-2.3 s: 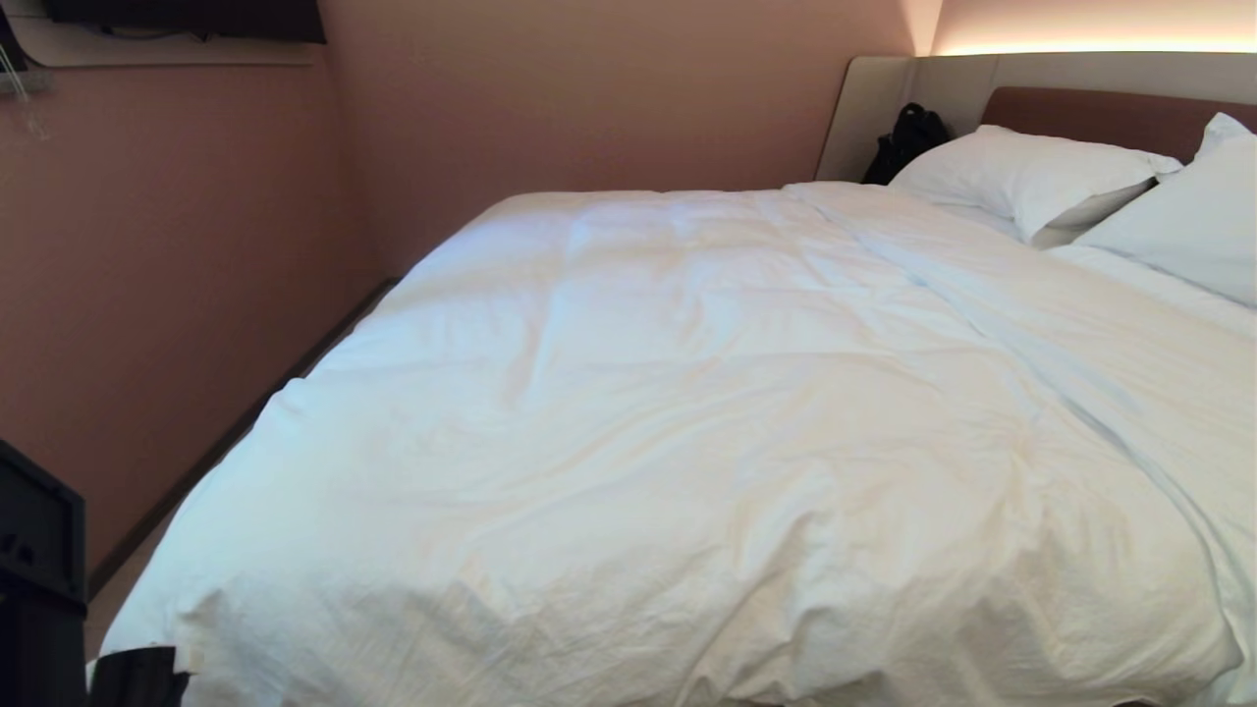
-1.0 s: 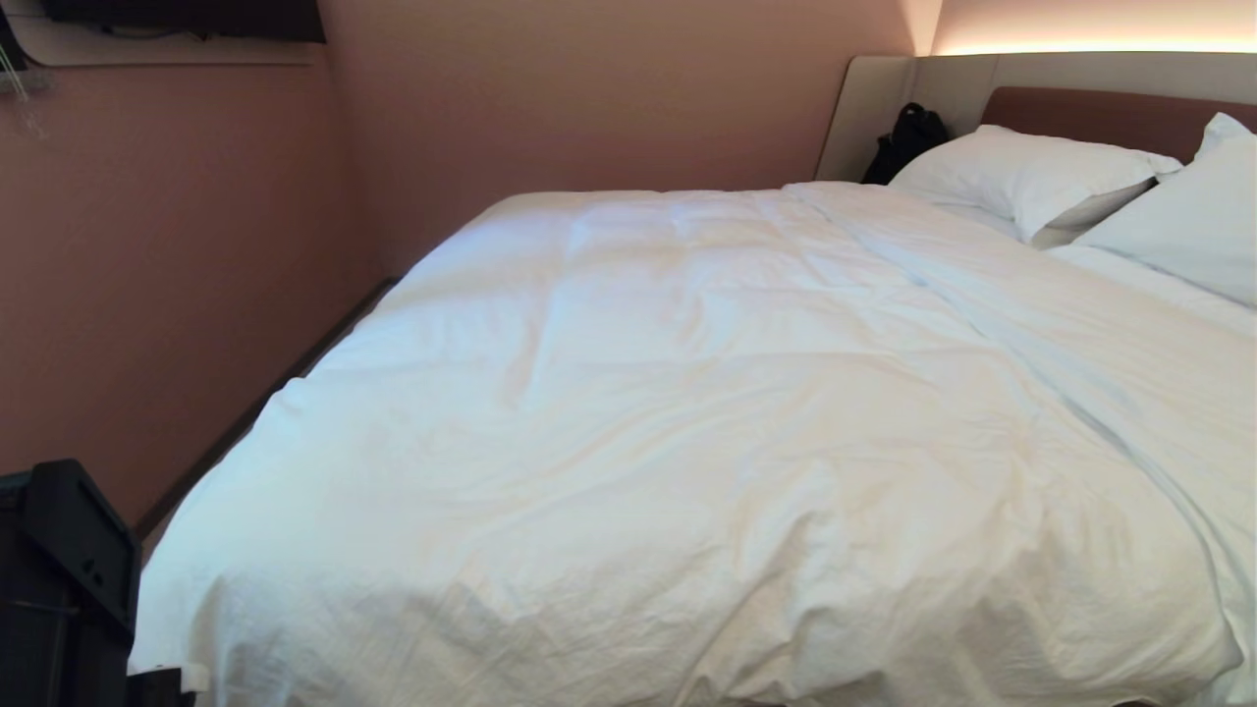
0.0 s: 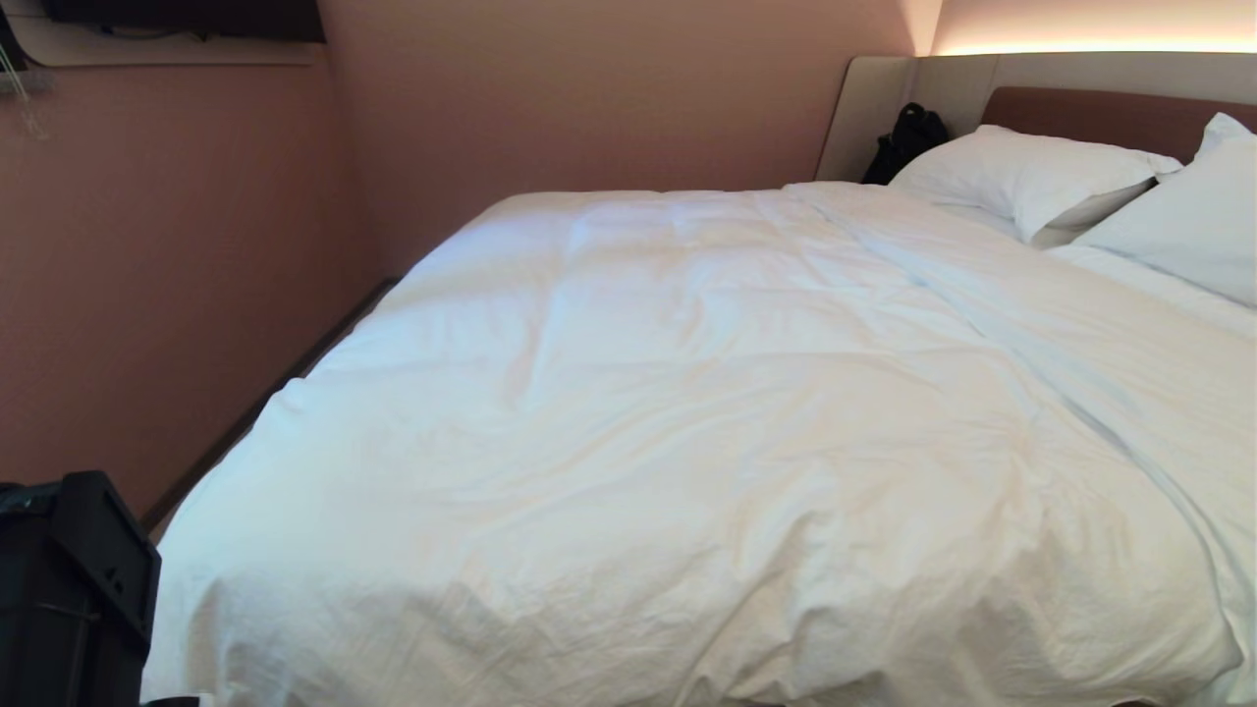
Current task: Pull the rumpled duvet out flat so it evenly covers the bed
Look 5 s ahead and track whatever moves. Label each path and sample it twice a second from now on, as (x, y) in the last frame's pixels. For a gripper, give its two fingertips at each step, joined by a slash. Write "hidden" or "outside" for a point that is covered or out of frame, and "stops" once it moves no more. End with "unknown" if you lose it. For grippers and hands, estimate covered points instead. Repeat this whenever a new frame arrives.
robot's left gripper: outside outside (79, 678)/(83, 675) outside outside outside outside outside outside outside outside

